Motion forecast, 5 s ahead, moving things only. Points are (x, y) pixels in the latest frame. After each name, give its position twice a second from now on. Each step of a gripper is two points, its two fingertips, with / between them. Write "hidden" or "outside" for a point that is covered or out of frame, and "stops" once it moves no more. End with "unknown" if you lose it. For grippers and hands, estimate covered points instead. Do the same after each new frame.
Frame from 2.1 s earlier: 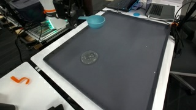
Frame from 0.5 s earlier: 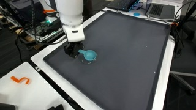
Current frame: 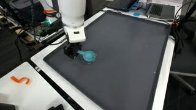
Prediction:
gripper: (72, 55)/(76, 49) (71, 54)/(75, 49) (72, 55)/(75, 49) (72, 56)/(75, 50) stops

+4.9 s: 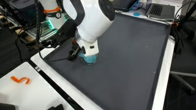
teal measuring scoop: (89, 57) (89, 58) (89, 57) (89, 56) (93, 52) (100, 45) (107, 37) (112, 34) (114, 36) (116, 38) (119, 40)
gripper: (70, 57)/(74, 51) (70, 57)/(74, 51) (71, 57)/(74, 51) (71, 57)/(75, 51) (71, 53)/(74, 47) (75, 45)/(78, 40) (85, 37)/(88, 34) (92, 33)/(95, 32) (95, 35)/(97, 34) (98, 37)/(100, 36) (101, 39)/(103, 37)

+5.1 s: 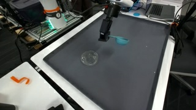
teal measuring scoop: (120, 40) (124, 43) (127, 46) (122, 54) (117, 62) (113, 64) (109, 63) (105, 62) (101, 59) (97, 55) (94, 51)
gripper: (102, 39)/(104, 38) (104, 41)/(107, 39) (106, 45)/(108, 41) (104, 53)/(107, 47) (95, 64)/(99, 55) (89, 67)/(92, 58) (88, 67)/(90, 57) (86, 66)/(87, 57) (83, 64)/(84, 55) (82, 62)/(82, 53) (80, 58)/(81, 50)

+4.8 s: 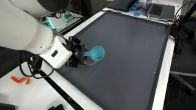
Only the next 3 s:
teal measuring scoop: (96, 53) (93, 48) (92, 41) (94, 35) (95, 31) (93, 26) (92, 23)
gripper: (81, 60)/(82, 52) (78, 56)/(79, 48) (78, 51)/(79, 43) (80, 45)/(82, 38) (79, 40)/(82, 34) (72, 33)/(76, 28) (70, 28)/(75, 24)

